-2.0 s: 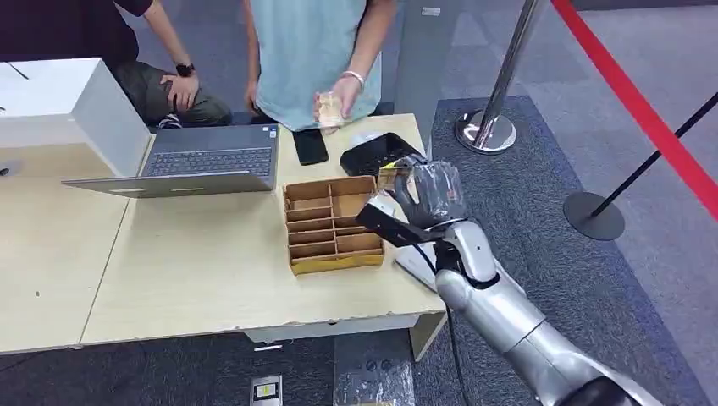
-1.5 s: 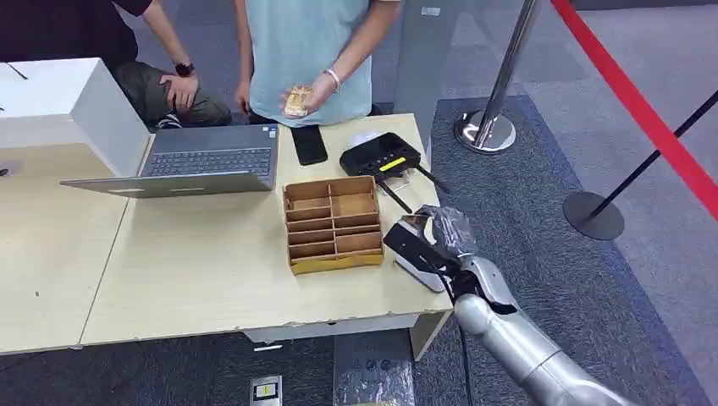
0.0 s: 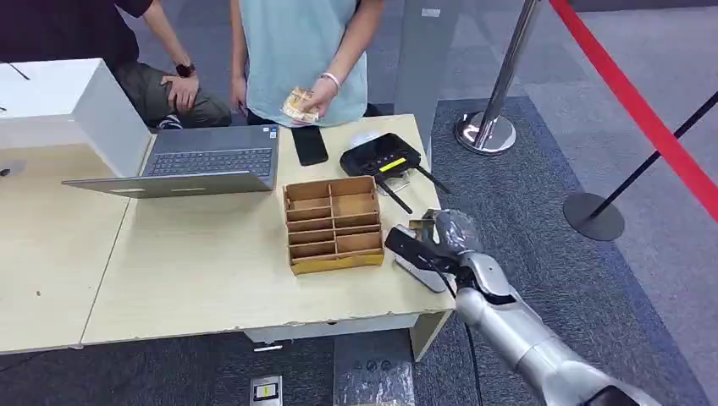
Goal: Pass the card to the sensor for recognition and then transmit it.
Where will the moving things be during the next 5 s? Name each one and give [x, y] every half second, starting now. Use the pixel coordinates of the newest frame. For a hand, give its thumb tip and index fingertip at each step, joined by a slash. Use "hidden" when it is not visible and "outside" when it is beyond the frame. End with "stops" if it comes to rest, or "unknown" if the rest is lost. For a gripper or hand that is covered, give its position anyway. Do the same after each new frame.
gold card: [423, 229] [414, 191] [404, 159] [396, 151] [386, 150] [370, 151] [361, 157] [339, 158] [335, 147] [350, 131] [349, 118]
pale yellow card: [301, 105] [332, 109] [362, 116] [382, 136] [378, 149] hidden [359, 167] [346, 147] [343, 130] [353, 125] [349, 119]
robot hand: [425, 230]/[426, 216] [417, 193]/[418, 177] [409, 162]/[408, 143] [400, 153]/[398, 138] [391, 152]/[390, 135] [374, 152]/[373, 134] [362, 165]/[361, 137] [357, 179]/[357, 130] [360, 191]/[357, 129] [363, 205]/[358, 137] [364, 216]/[358, 152]
standing person's right hand (image side, with bracelet): [303, 109]/[296, 118] [340, 111]/[334, 126] [375, 116]/[368, 135] [395, 133]/[383, 149] [388, 143]/[375, 160] [381, 152]/[366, 169] [371, 157]/[358, 174] [350, 147]/[337, 153] [344, 135]/[335, 138] [351, 128]/[352, 138] [346, 121]/[349, 133]

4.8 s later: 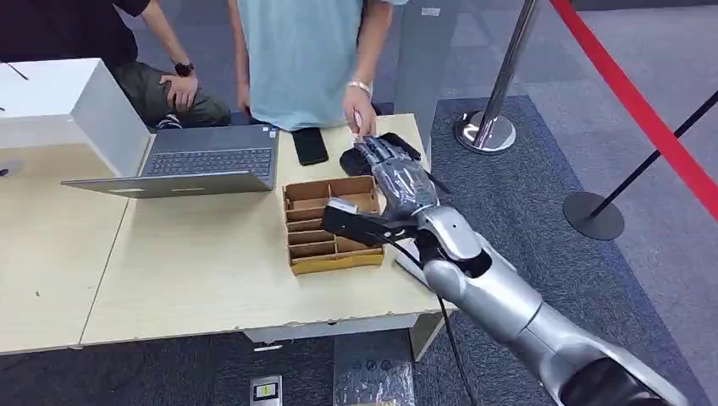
gold card: [359, 122] [333, 112] [351, 110] [349, 113] [346, 115] [343, 118] [345, 120] [348, 123] hidden hidden [319, 163]
pale yellow card: [359, 122] [333, 113] [351, 111] [349, 114] [346, 116] [343, 119] [345, 122] [348, 126] hidden hidden [319, 164]
gold card: hidden hidden hidden hidden hidden [361, 229] [352, 194] [346, 164] [339, 151] [332, 149] [326, 152]
robot hand: [365, 213]/[358, 142] [363, 221]/[358, 166] [359, 231]/[353, 183] [359, 232]/[356, 194] [358, 233]/[359, 206] [358, 233]/[361, 218] [351, 198]/[354, 180] [346, 169]/[347, 148] [342, 156]/[339, 133] [335, 155]/[331, 131] [329, 157]/[325, 133]
standing person's right hand (image side, with bracelet): [356, 124]/[362, 138] [331, 117]/[330, 126] [351, 119]/[352, 128] [348, 119]/[350, 128] [344, 120]/[347, 129] [341, 120]/[344, 129] [351, 126]/[347, 139] [354, 137]/[344, 152] [344, 146]/[329, 159] [334, 149]/[319, 160] [331, 155]/[317, 167]

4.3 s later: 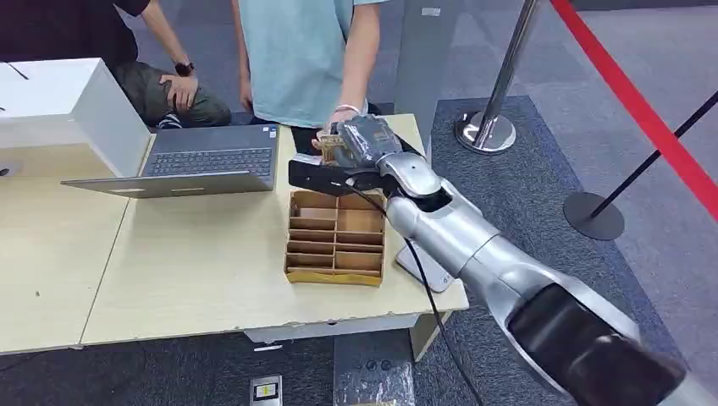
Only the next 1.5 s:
robot hand: [338, 154]/[333, 130] [331, 156]/[328, 132] [326, 162]/[321, 132] [326, 177]/[313, 126]
standing person's right hand (image side, with bracelet): [335, 147]/[320, 157] [332, 153]/[318, 164] [331, 158]/[317, 171] [333, 160]/[320, 174]

